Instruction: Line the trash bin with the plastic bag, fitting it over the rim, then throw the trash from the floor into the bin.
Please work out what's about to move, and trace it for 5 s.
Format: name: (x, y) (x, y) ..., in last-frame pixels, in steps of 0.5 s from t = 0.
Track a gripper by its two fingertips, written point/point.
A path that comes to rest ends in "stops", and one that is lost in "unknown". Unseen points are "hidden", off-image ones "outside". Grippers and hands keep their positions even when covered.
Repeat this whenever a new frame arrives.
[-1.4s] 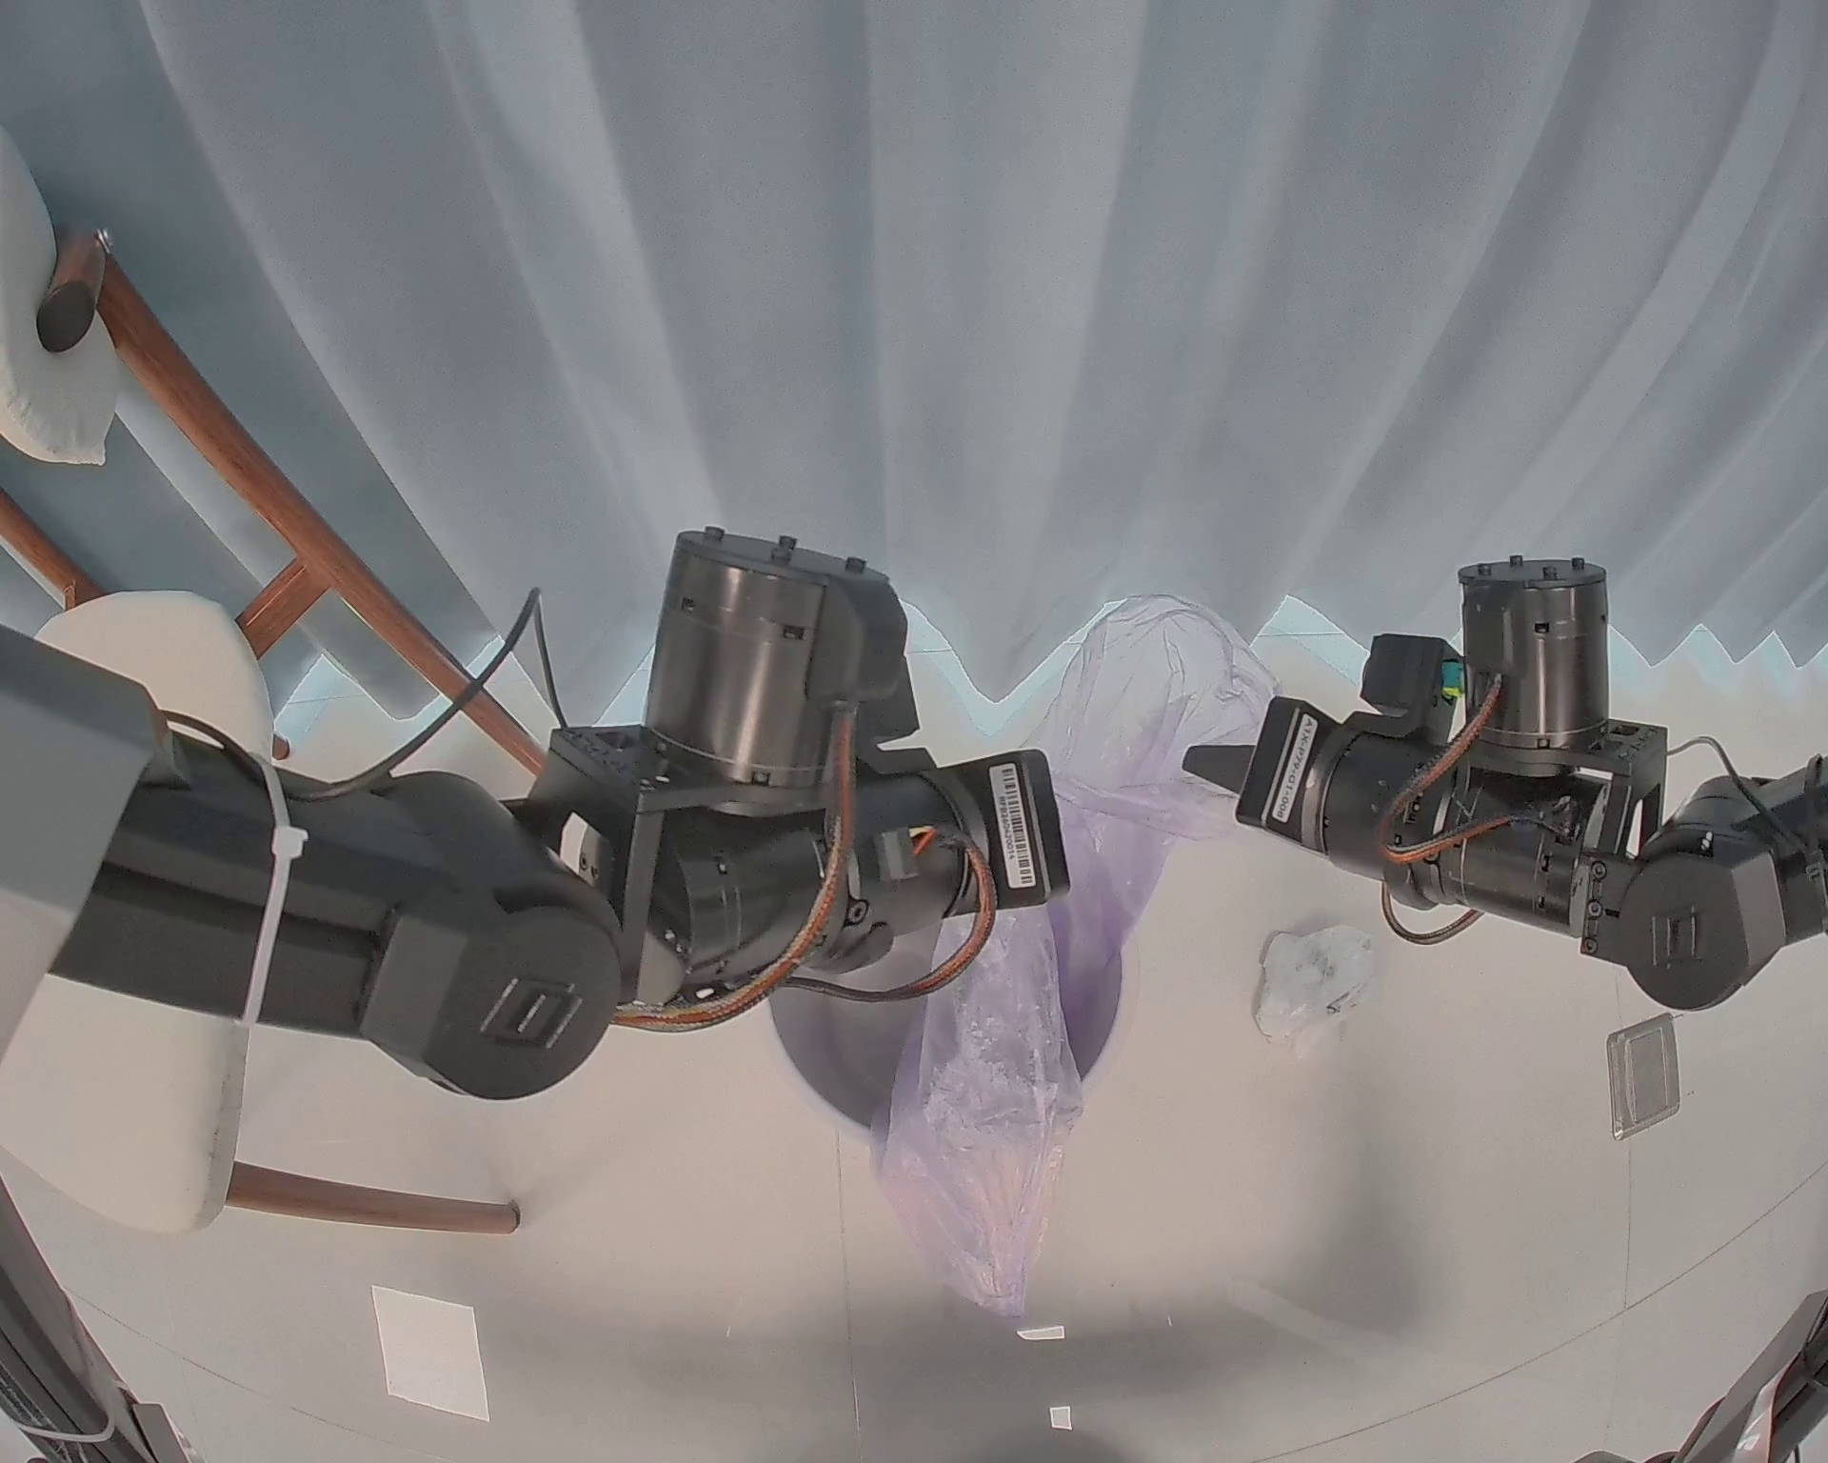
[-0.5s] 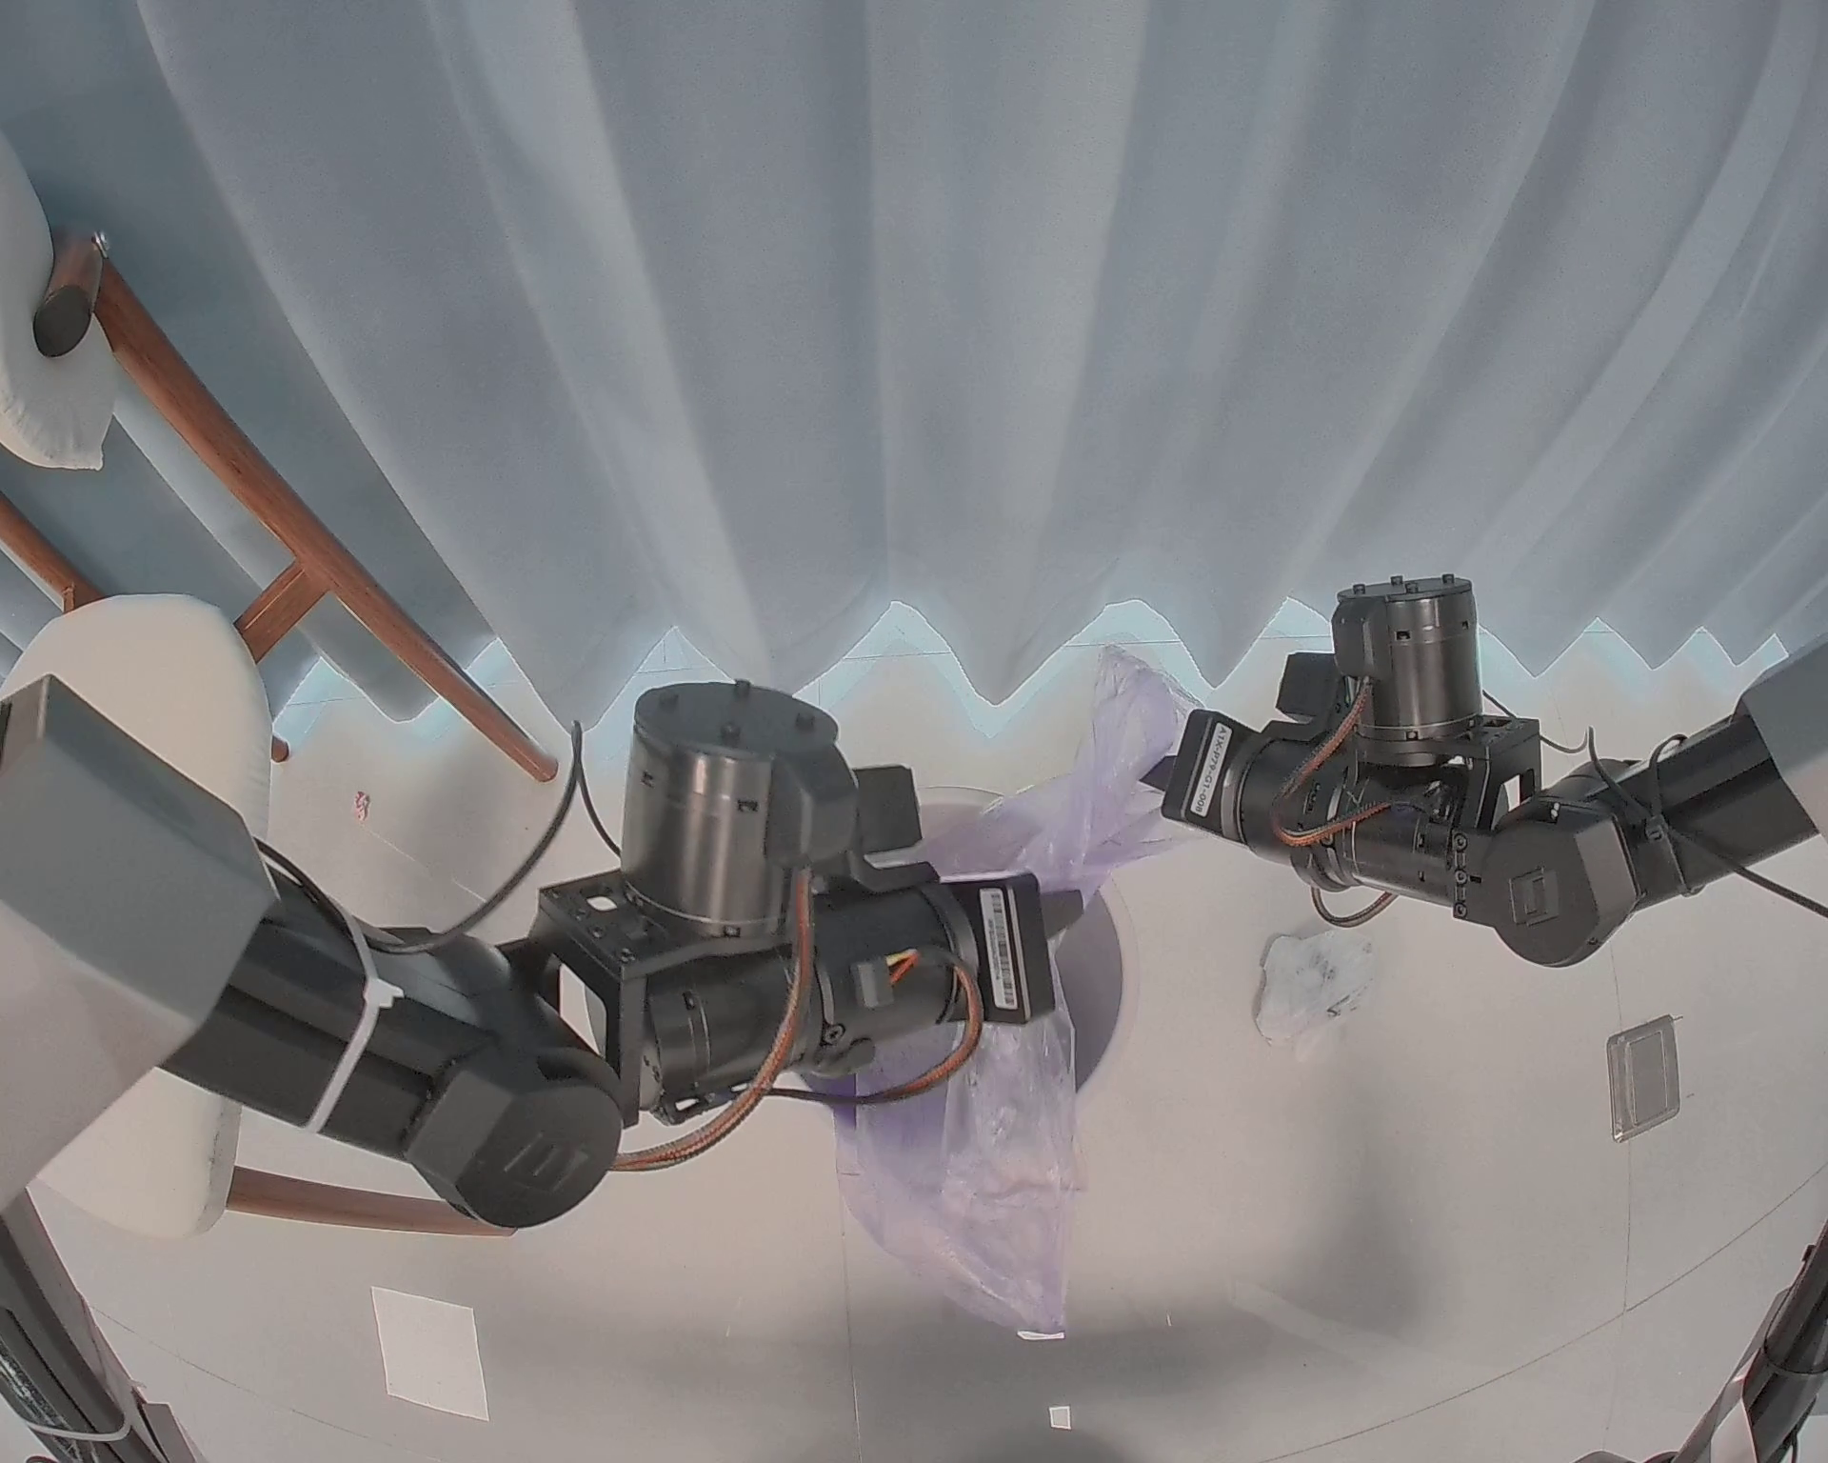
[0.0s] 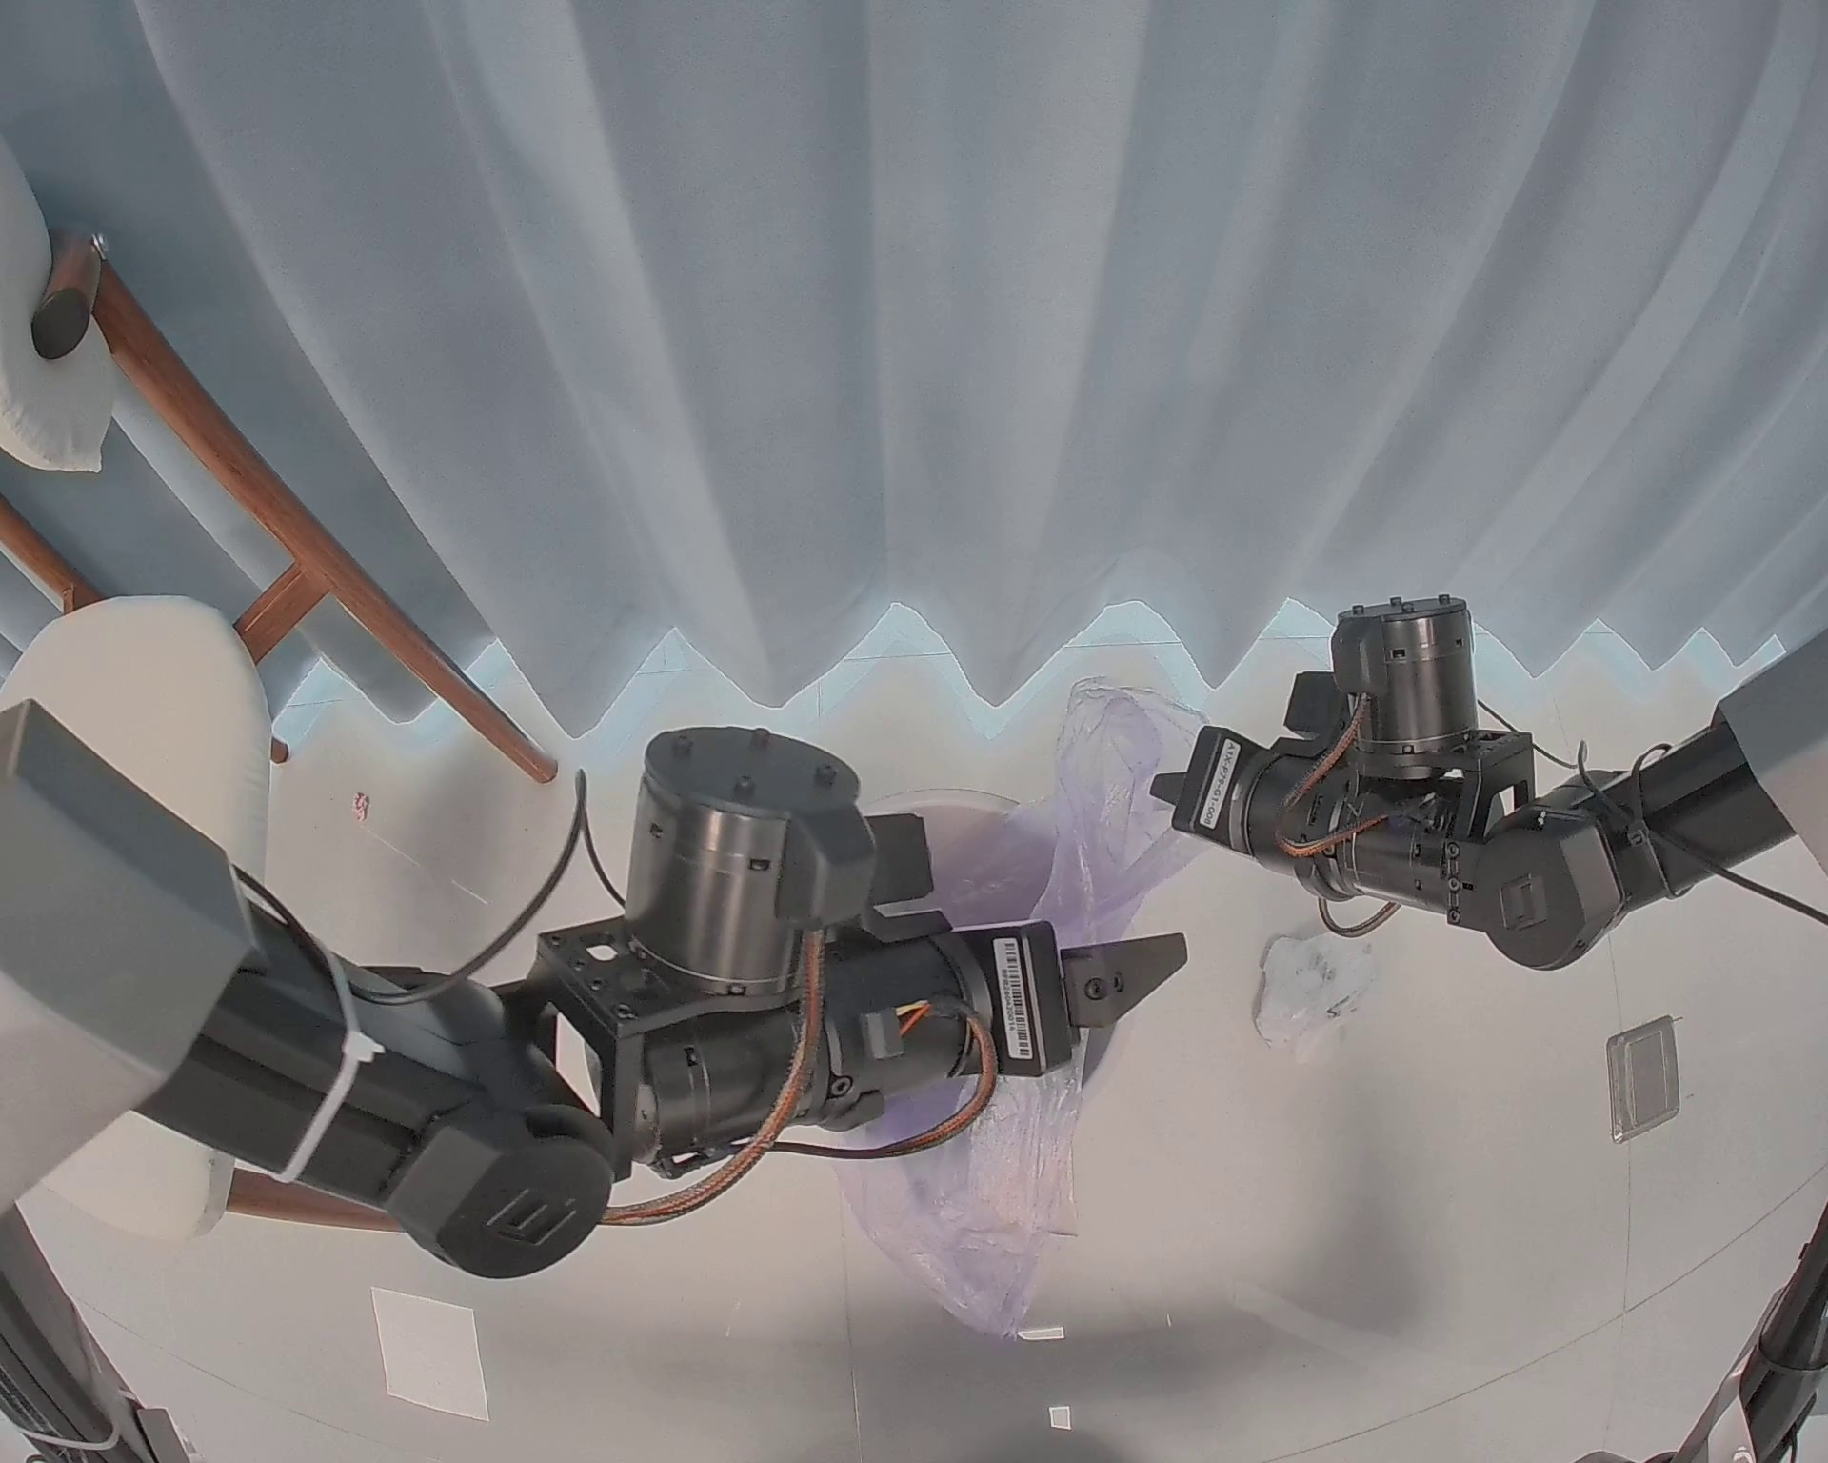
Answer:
purple plastic bag: (1011, 1000) (1013, 995) (1015, 991) (1017, 986) (1010, 974) (999, 949) (969, 949) (933, 951) (919, 908) (922, 887) (928, 874)
round gray trash bin: (945, 972) (945, 974) (945, 977) (945, 980) (945, 988) (946, 1000) (948, 1012) stops
robot's left gripper: (1015, 953)/(1177, 940) (895, 1055)/(1071, 1069) (858, 1126)/(1022, 1197) (904, 1110)/(1062, 1181) (964, 1142)/(972, 1146) (868, 1086)/(875, 1089) (786, 1042)/(793, 1044) (707, 1004)/(714, 1006) (687, 914)/(694, 913) (714, 881)/(721, 880) (738, 859)/(745, 858)
robot's right gripper: (1155, 798)/(1161, 800) (1159, 809)/(1166, 812) (1160, 808)/(1166, 811) (1158, 799)/(1164, 801) (1160, 801)/(1166, 804) (1184, 776)/(1190, 779) (1210, 757)/(1217, 760) (1207, 763)/(1213, 766) (1193, 749)/(1199, 752) (1144, 723)/(1150, 725) (1091, 703)/(1173, 732)

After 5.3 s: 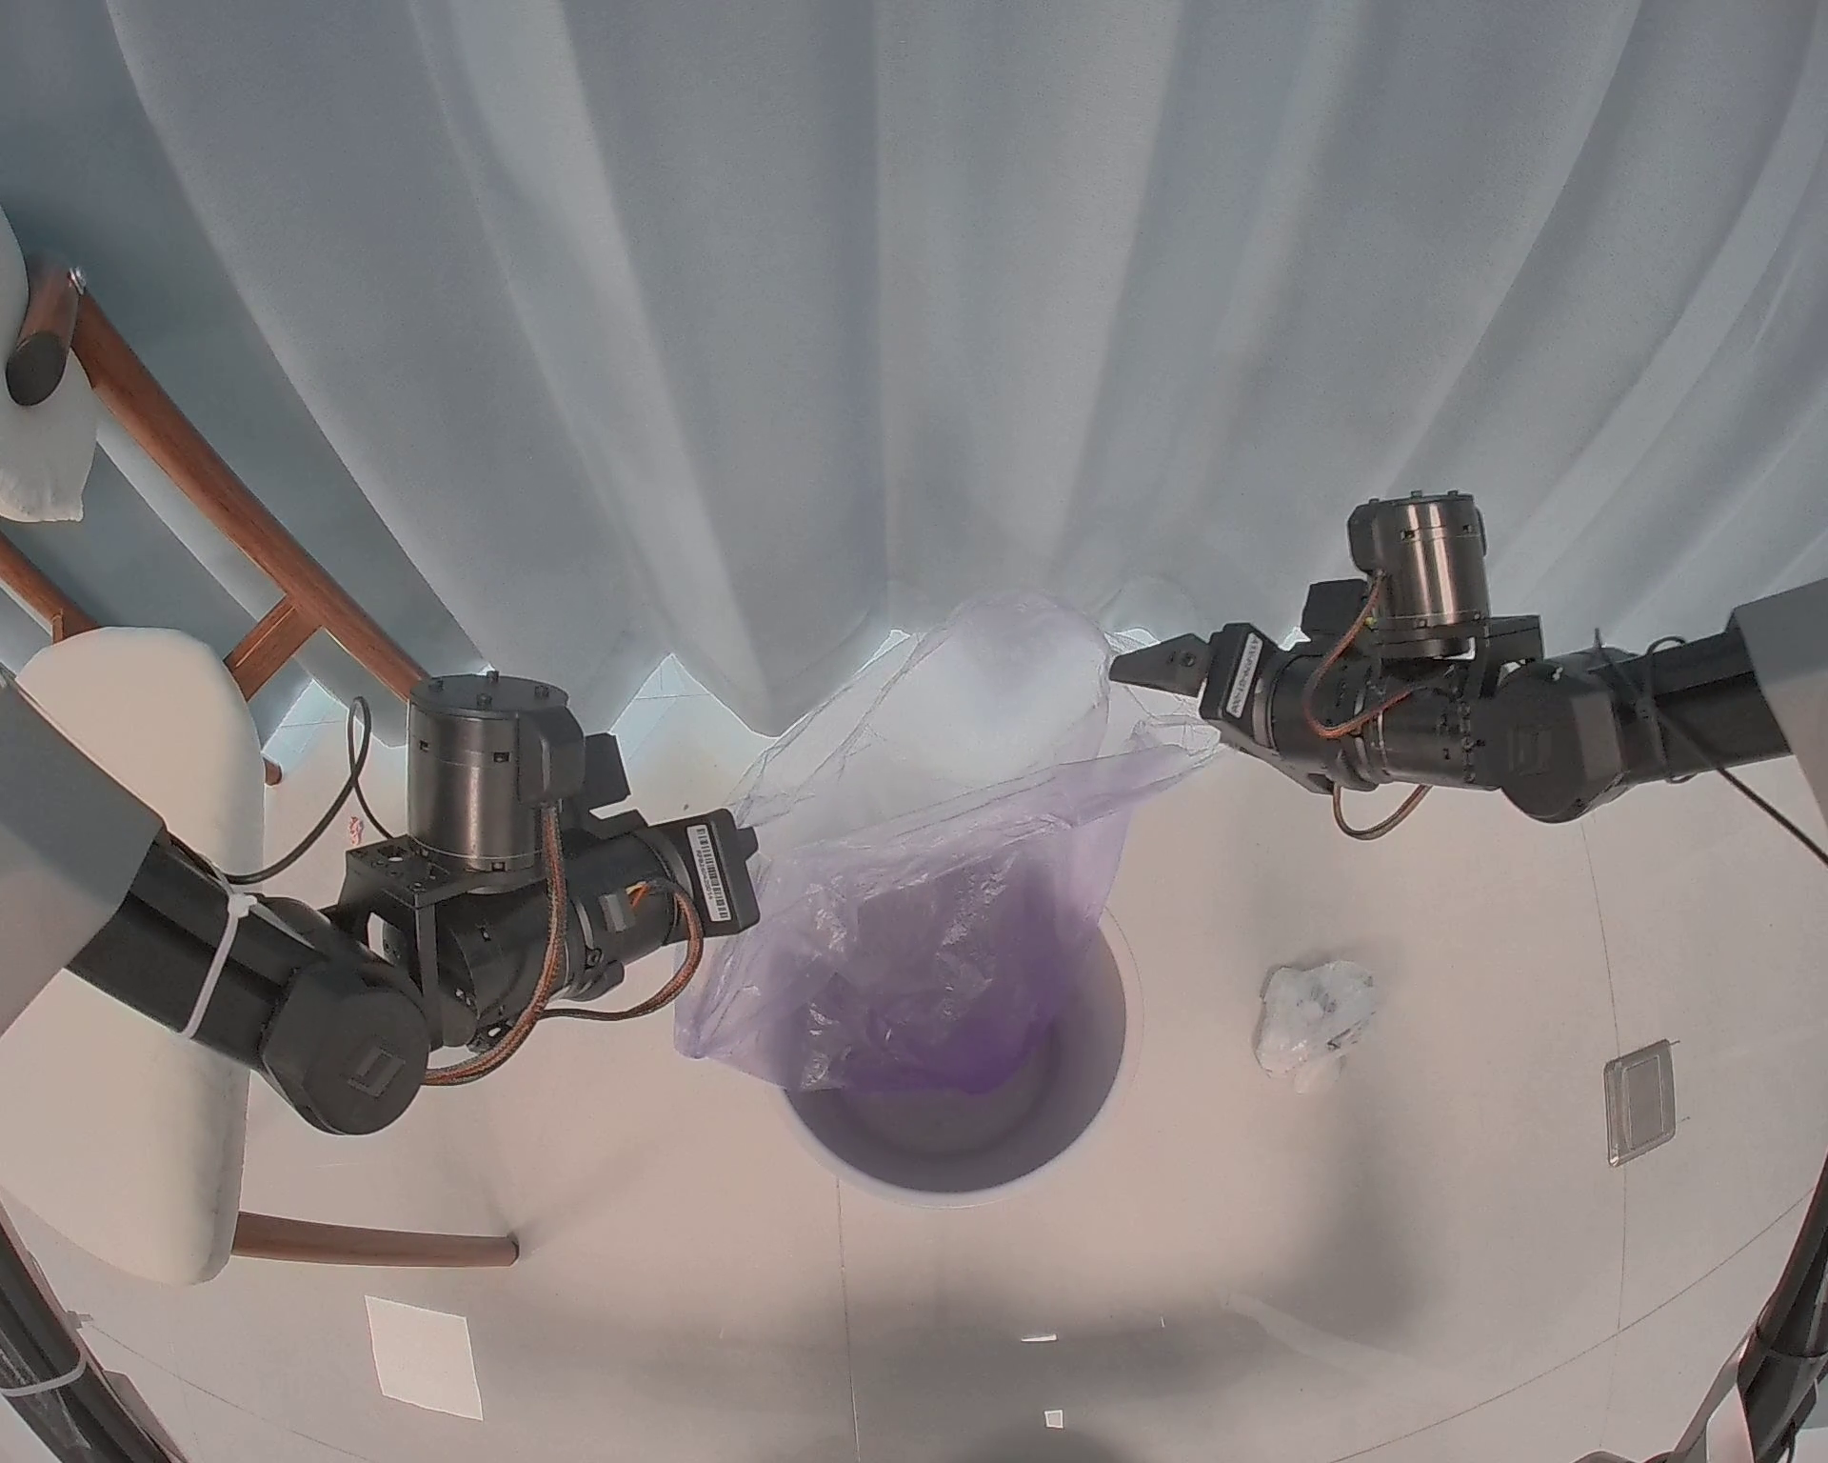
purple plastic bag: (931, 866) (931, 867) (931, 868) (931, 870) (931, 872) (917, 867) (893, 859) (869, 852) (856, 878) (883, 914) (925, 924)
robot's left gripper: (741, 834)/(748, 833) (727, 792)/(734, 790) (725, 783)/(733, 782) (725, 789)/(732, 787) (723, 794)/(730, 793) (722, 795)/(729, 793) (709, 821)/(716, 818) (654, 994)/(661, 992) (665, 1122)/(671, 1120) (668, 1165)/(674, 1163) (700, 1163)/(714, 1160)
robot's right gripper: (1118, 682)/(1223, 748) (1206, 691)/(1306, 804) (1120, 812)/(1234, 947) (1040, 851)/(1154, 987) (992, 837)/(1102, 966) (1021, 888)/(1049, 920) (1090, 859)/(1097, 864) (1055, 745)/(1061, 749) (1000, 729)/(1006, 733) (1106, 797)/(1113, 801) (1163, 815)/(1168, 819)

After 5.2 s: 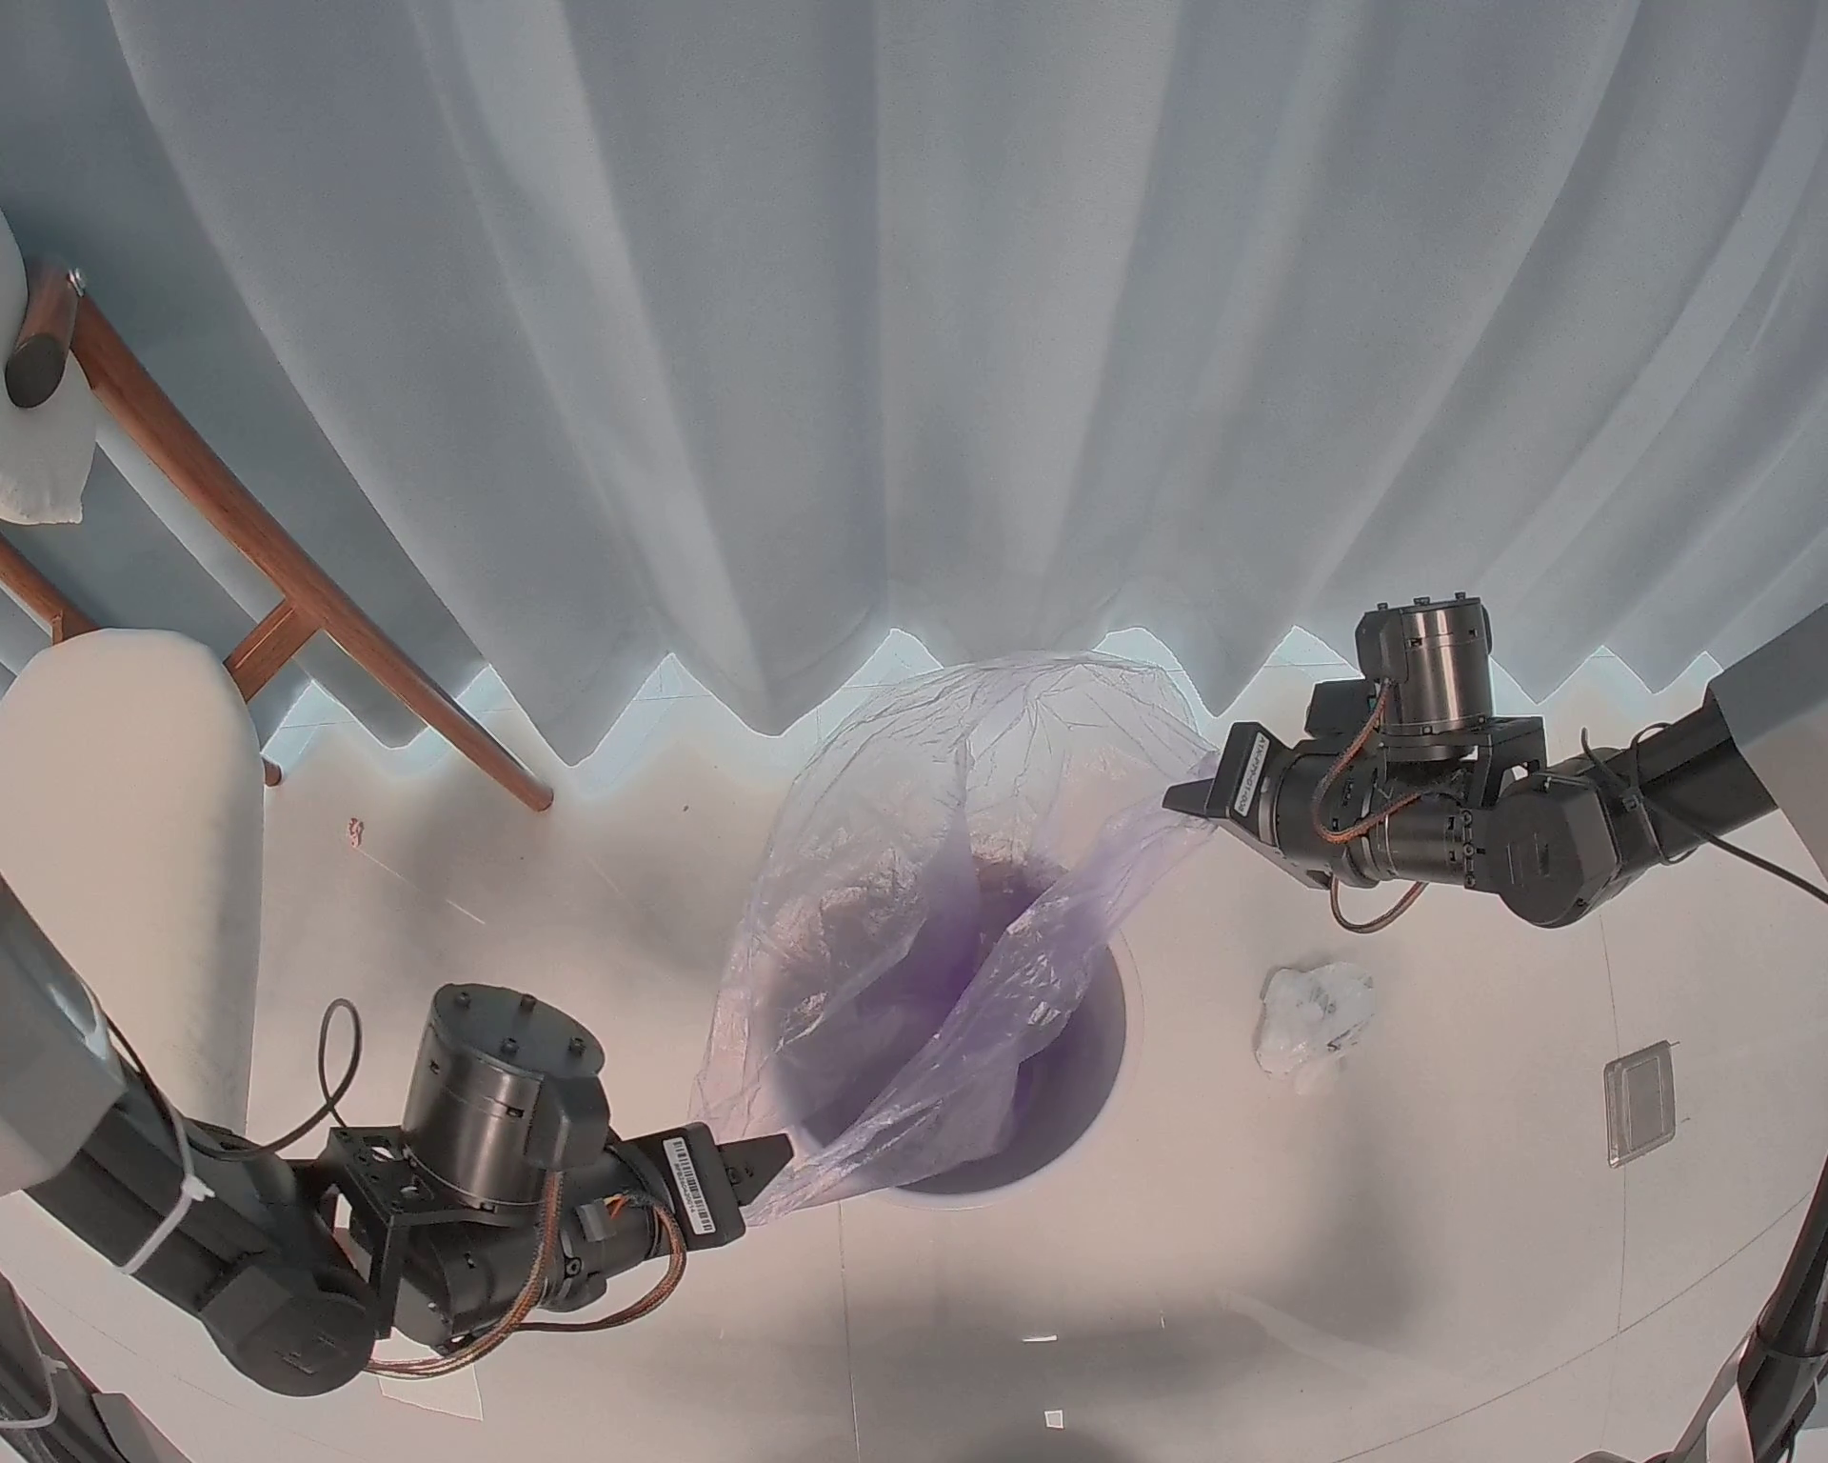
purple plastic bag: (940, 923) (946, 925) (947, 924) (942, 925) (935, 926) (939, 953) (935, 873) (941, 859) (950, 867) (956, 884) (951, 929)
robot's left gripper: (671, 1168)/(783, 1142) (615, 1070)/(754, 1040) (678, 948)/(811, 906) (772, 925)/(782, 923) (693, 904)/(699, 901) (692, 970)/(698, 968) (718, 871)/(724, 869) (741, 818)/(747, 815) (719, 847)/(724, 844) (720, 899)/(726, 896) (705, 991)/(711, 989)
robot's right gripper: (1170, 810)/(1175, 814) (1179, 833)/(1185, 835) (1180, 830)/(1186, 832) (1183, 831)/(1189, 833) (1215, 812)/(1221, 815) (1234, 835)/(1239, 838) (1205, 749)/(1210, 751) (1198, 714)/(1203, 717) (1190, 747)/(1196, 750) (1202, 794)/(1207, 797) (1214, 879)/(1219, 881)

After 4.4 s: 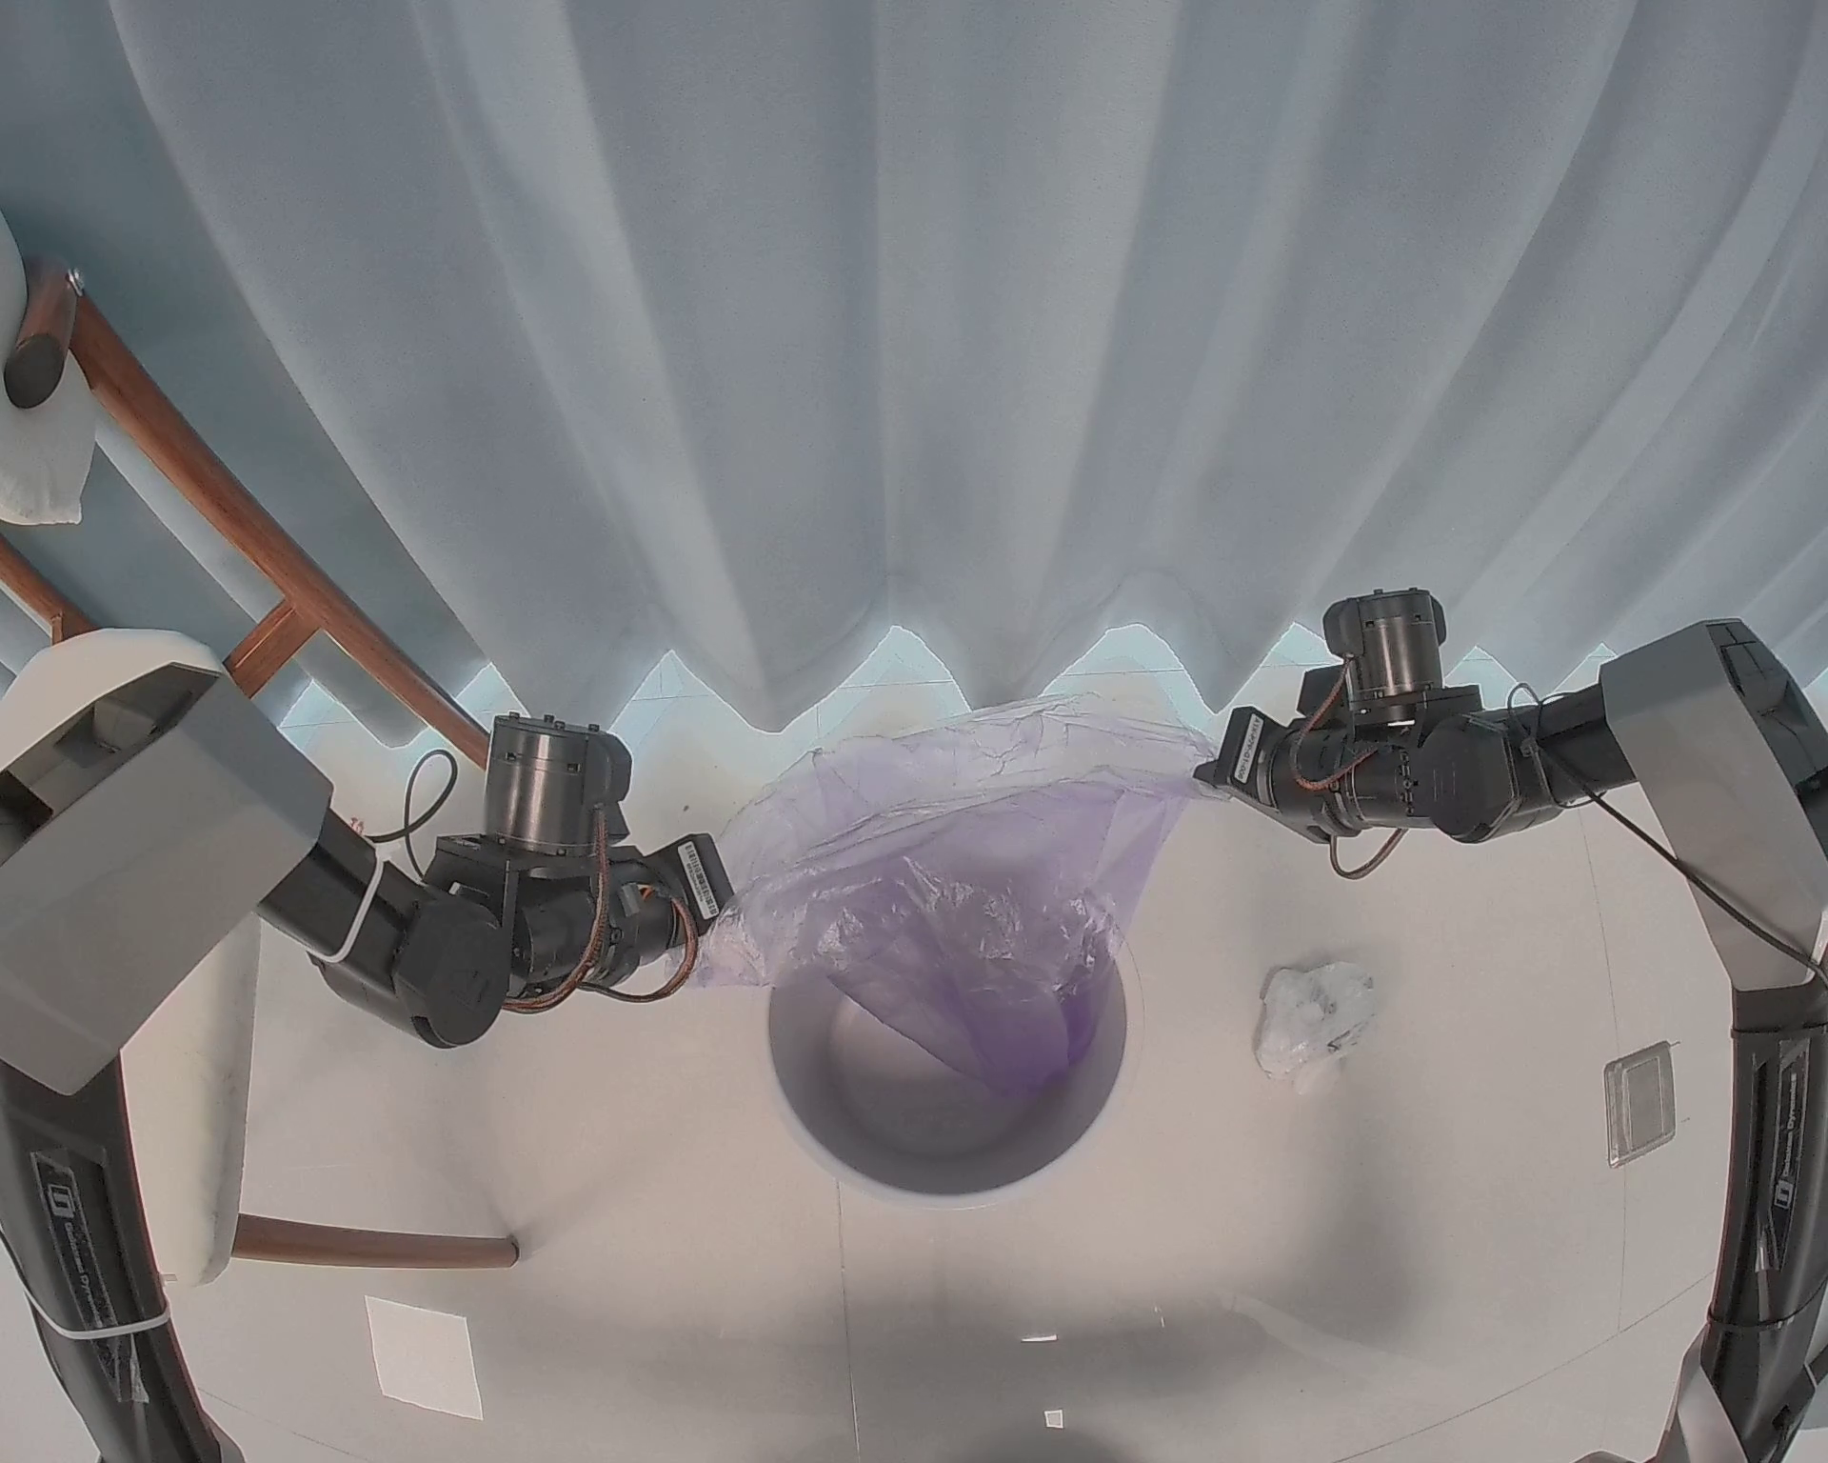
purple plastic bag: (957, 874) (952, 920) (947, 966) (943, 1012) (937, 1015) (932, 1017) stops
round gray trash bin: (948, 1020) (950, 1035) (952, 1051) (954, 1066) stops
robot's left gripper: (719, 889)/(725, 887) (711, 970)/(716, 968) (690, 1024)/(695, 1021) (684, 1073)/(690, 1071) (638, 1102)/(724, 1077) (581, 1121)/(699, 1092) (561, 1065)/(674, 1033) (495, 1033)/(582, 952) (469, 1009)/(522, 909) stops
robot's right gripper: (1198, 786)/(1204, 789) (1210, 860)/(1215, 863) (1228, 915)/(1233, 917) (1245, 934)/(1250, 937) (1222, 932)/(1285, 966) (1257, 880)/(1330, 966) (1178, 793)/(1259, 916) (1022, 849)/(1111, 992) (947, 897)/(1044, 1029) (941, 937)/(1031, 1050) (1013, 1022)/(1019, 1029)

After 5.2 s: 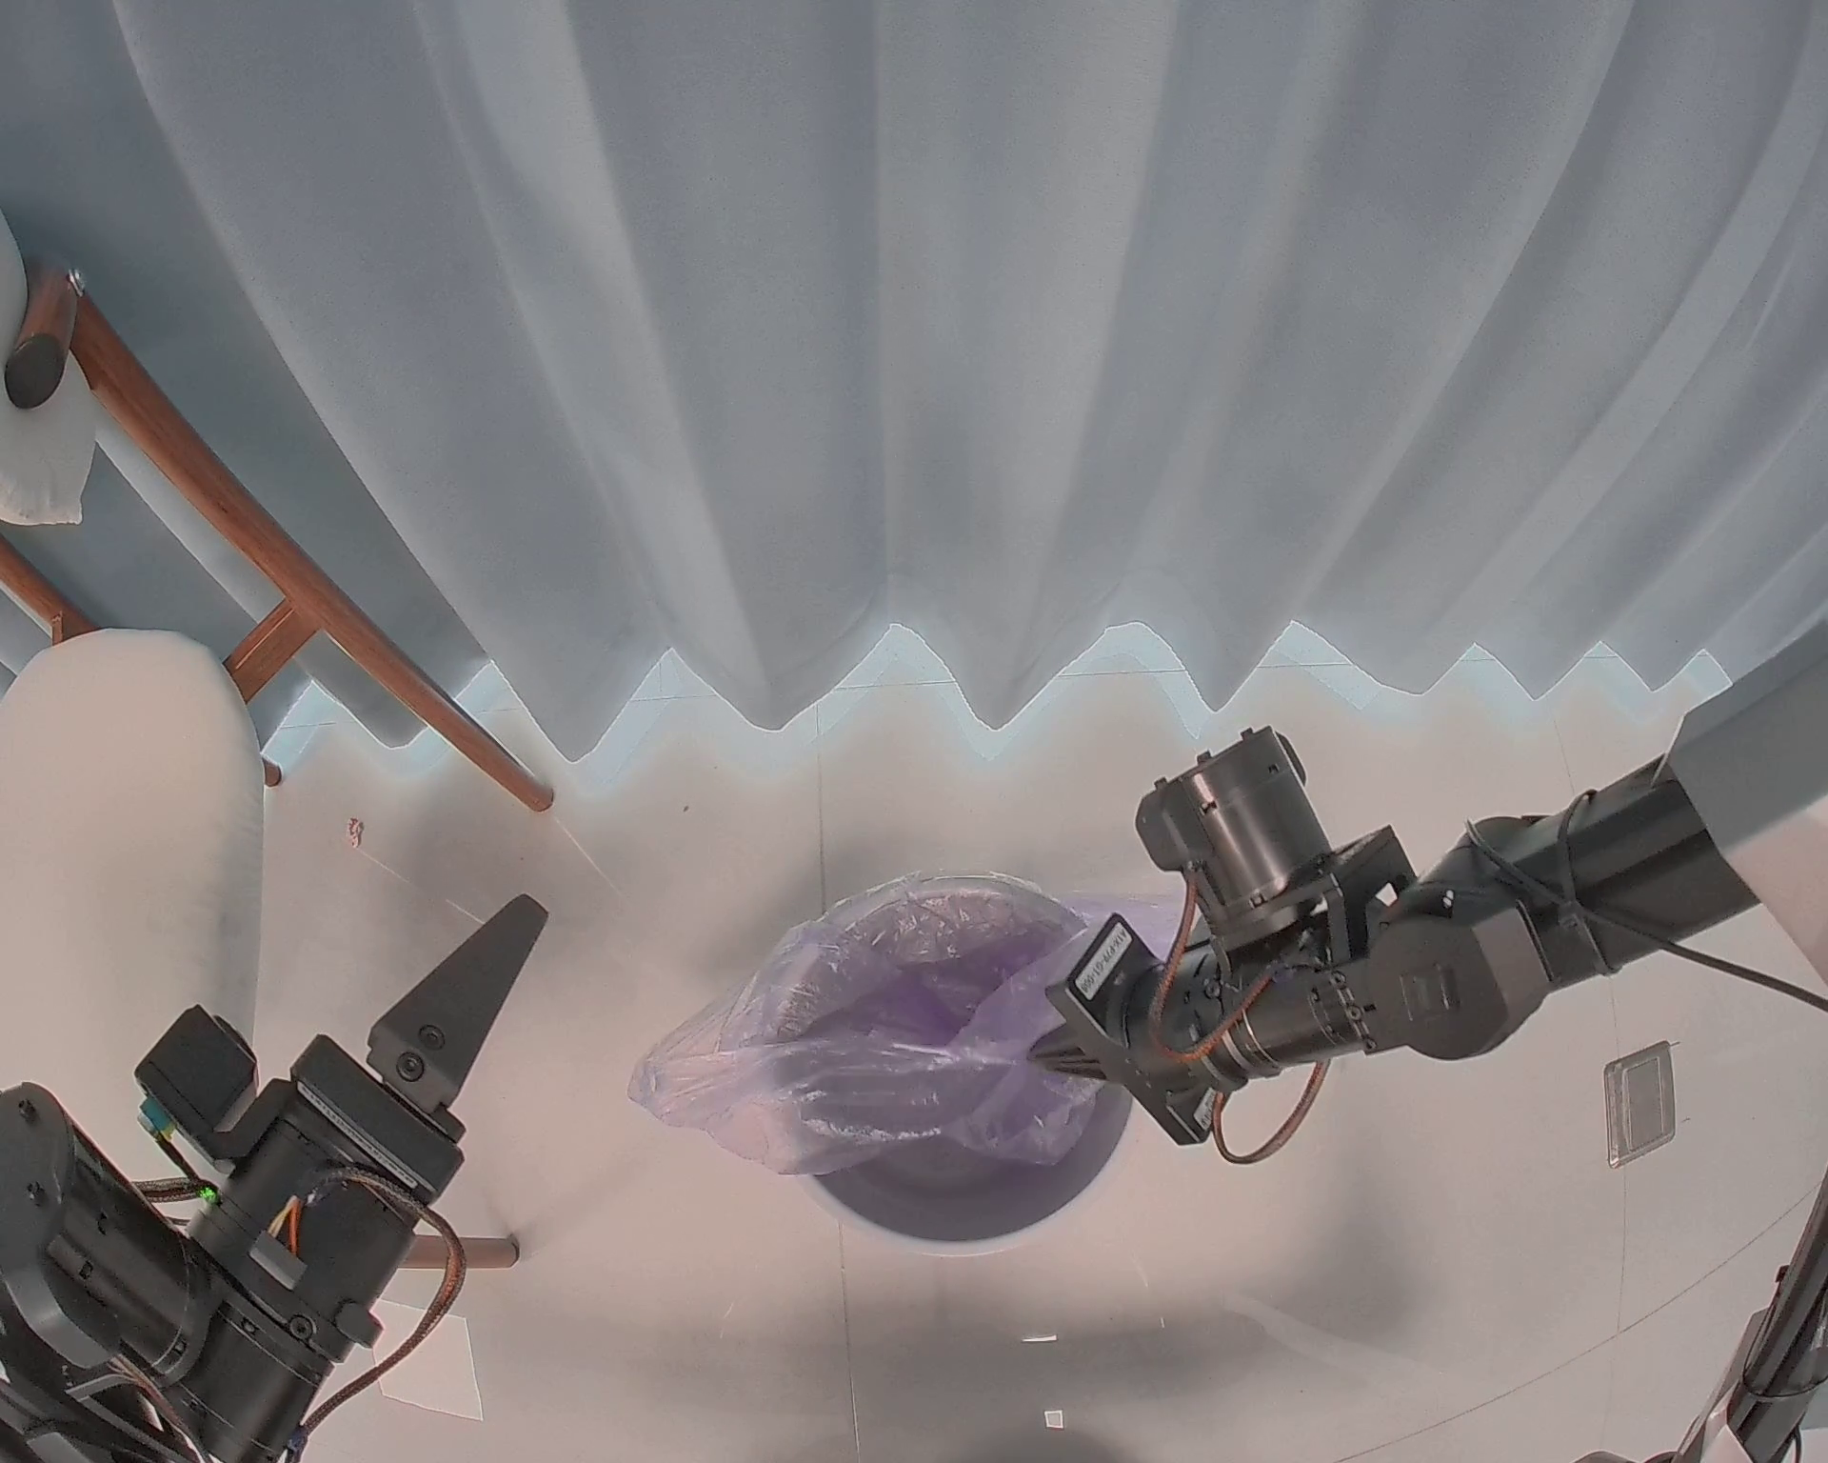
purple plastic bag: (923, 1029) (946, 1057) (969, 1086) (988, 1109) (987, 1110) (985, 1112) (954, 1080) (808, 972) (857, 974) (966, 982) (991, 985)
round gray trash bin: (954, 1069) (951, 1069) (948, 1069) (945, 1069) (945, 1069) (945, 1069) (914, 1037) (777, 931) (820, 931) (929, 941) (953, 945)
robot's left gripper: (469, 1011)/(523, 911) (485, 1021)/(531, 922) (488, 1036)/(541, 942) (484, 1052)/(545, 962) (498, 1064)/(562, 979) (566, 1097)/(627, 1048) (535, 1105)/(567, 1037) (535, 1117)/(599, 1097) (552, 1139)/(644, 1151) (650, 1143)/(765, 1150) (737, 1182)/(862, 1171)
robot's right gripper: (1037, 1064)/(1044, 1071) (1073, 1217)/(1080, 1221) (1124, 1332)/(1132, 1333) (1170, 1387)/(1177, 1387) (1127, 1364)/(1218, 1372) (1135, 1266)/(1244, 1279) (1217, 1106)/(1301, 1110) (1159, 919)/(1265, 949) (1106, 892)/(1223, 919) (1172, 872)/(1296, 876) (1185, 855)/(1304, 862)

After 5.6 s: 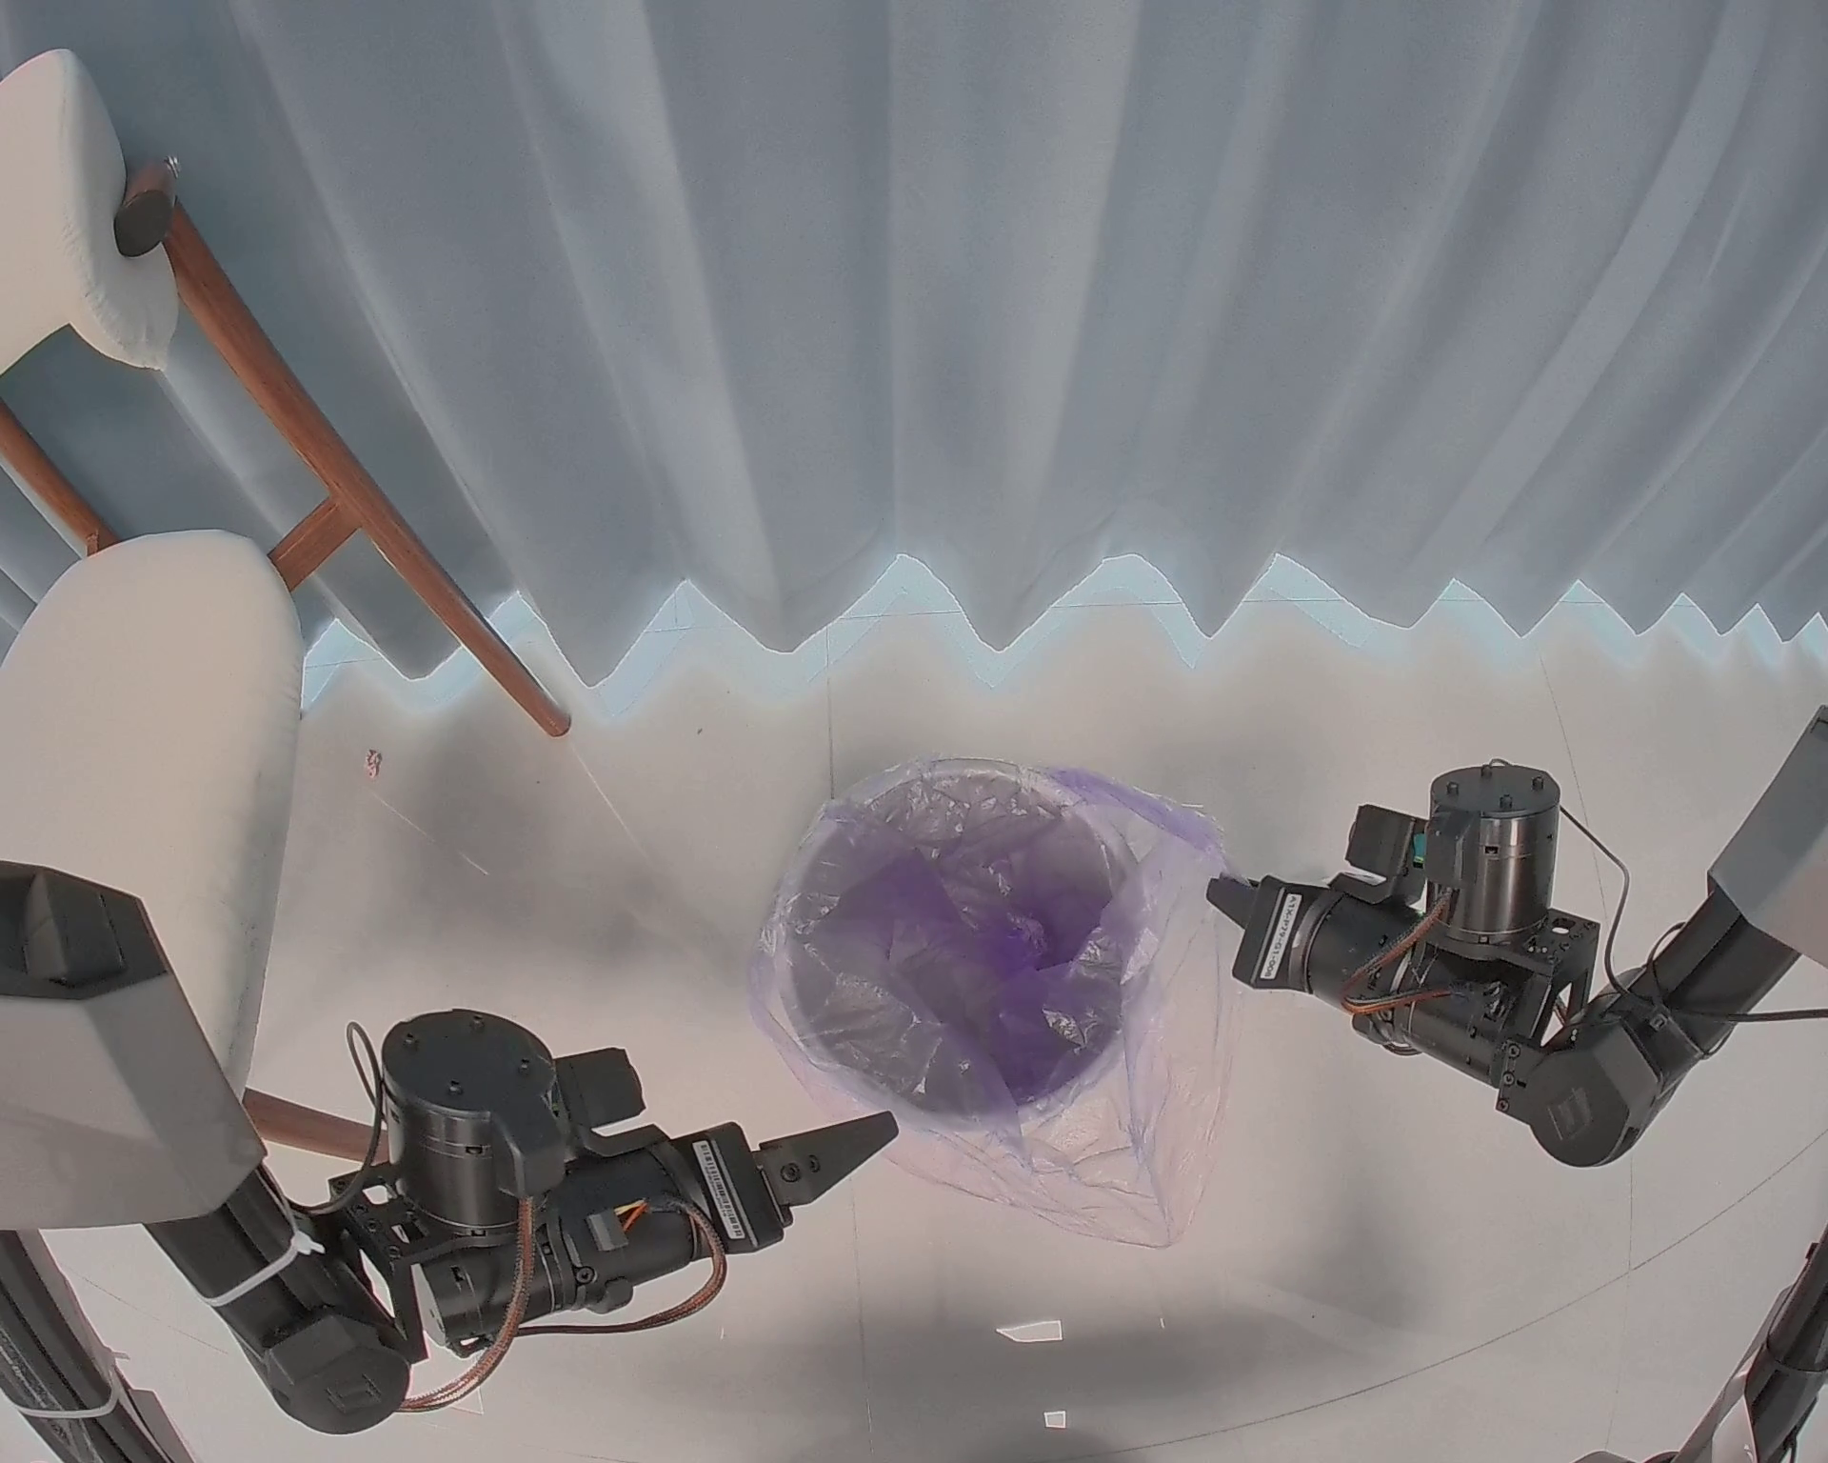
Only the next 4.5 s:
robot's left gripper: (766, 1150)/(887, 1118) (763, 1152)/(886, 1120) (779, 1159)/(903, 1128) (786, 1168)/(912, 1141) (754, 1155)/(876, 1128) (719, 1173)/(843, 1147) (726, 1162)/(845, 1124) (759, 1113)/(874, 1063) (786, 1063)/(865, 1024) (807, 1048)/(813, 1045)
robot's right gripper: (1212, 897)/(1221, 898) (1230, 899)/(1236, 900) (1210, 968)/(1215, 970) (1196, 1037)/(1201, 1038) (1181, 1043)/(1217, 1049) (1235, 1062)/(1332, 1085) (1448, 967)/(1534, 1019) (1553, 947)/(1626, 1008) stops

